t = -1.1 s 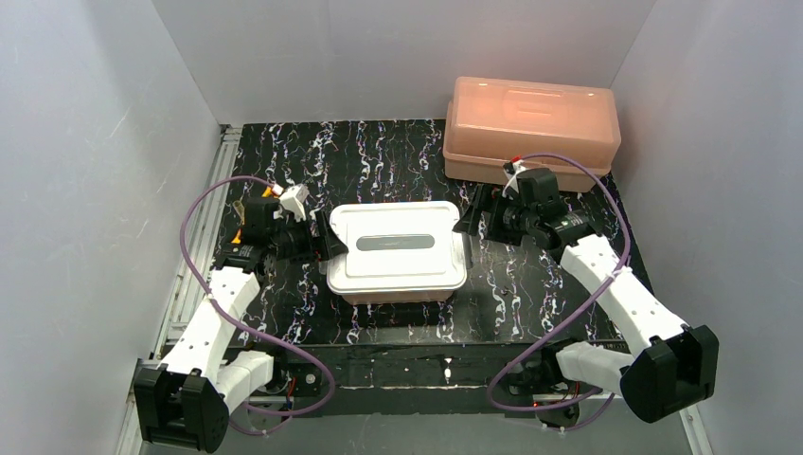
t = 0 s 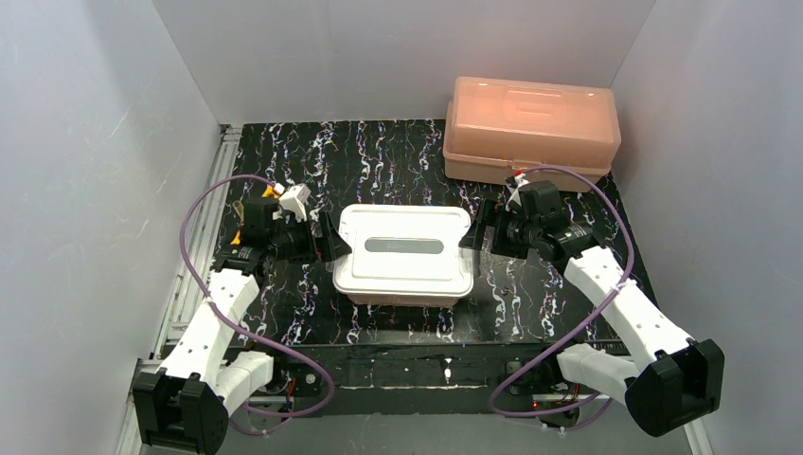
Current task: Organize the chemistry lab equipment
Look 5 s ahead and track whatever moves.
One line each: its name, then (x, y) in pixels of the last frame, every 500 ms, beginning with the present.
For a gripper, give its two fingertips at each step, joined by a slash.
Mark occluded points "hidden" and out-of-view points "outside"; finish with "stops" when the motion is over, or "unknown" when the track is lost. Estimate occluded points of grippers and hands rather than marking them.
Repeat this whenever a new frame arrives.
robot's right gripper: (461, 241)/(491, 249) (457, 245)/(486, 255) (455, 244)/(482, 254) (454, 245)/(480, 255) (448, 246)/(475, 254) (444, 245)/(472, 252) (442, 244)/(470, 250) (444, 244)/(470, 248) stops

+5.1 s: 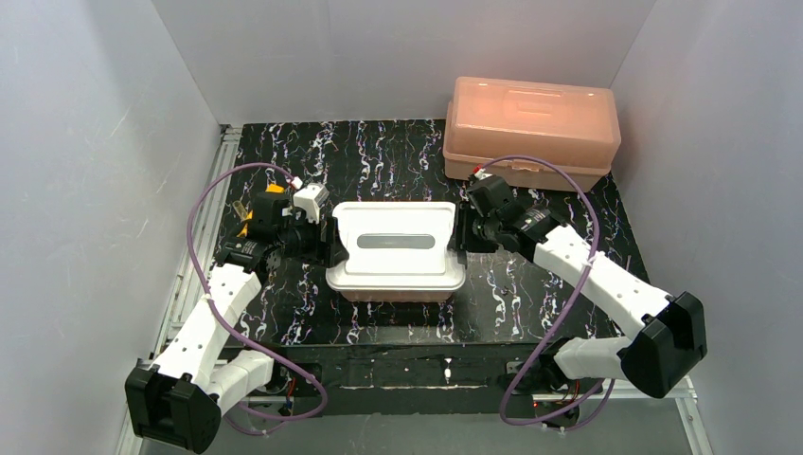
robot's left gripper: (331, 247)/(350, 254) (326, 237)/(353, 249) (318, 224)/(349, 236) (298, 230)/(330, 242) (279, 231)/(314, 237) (295, 242)/(326, 248) (303, 242)/(332, 248) (296, 232)/(326, 238) (286, 233)/(317, 237) stops
robot's right gripper: (449, 245)/(465, 246) (449, 244)/(465, 245) (445, 233)/(482, 235) (496, 218)/(532, 227) (519, 222)/(556, 232) (527, 222)/(563, 234) (541, 222)/(576, 236) (554, 221)/(587, 237) (542, 217)/(576, 229) stops

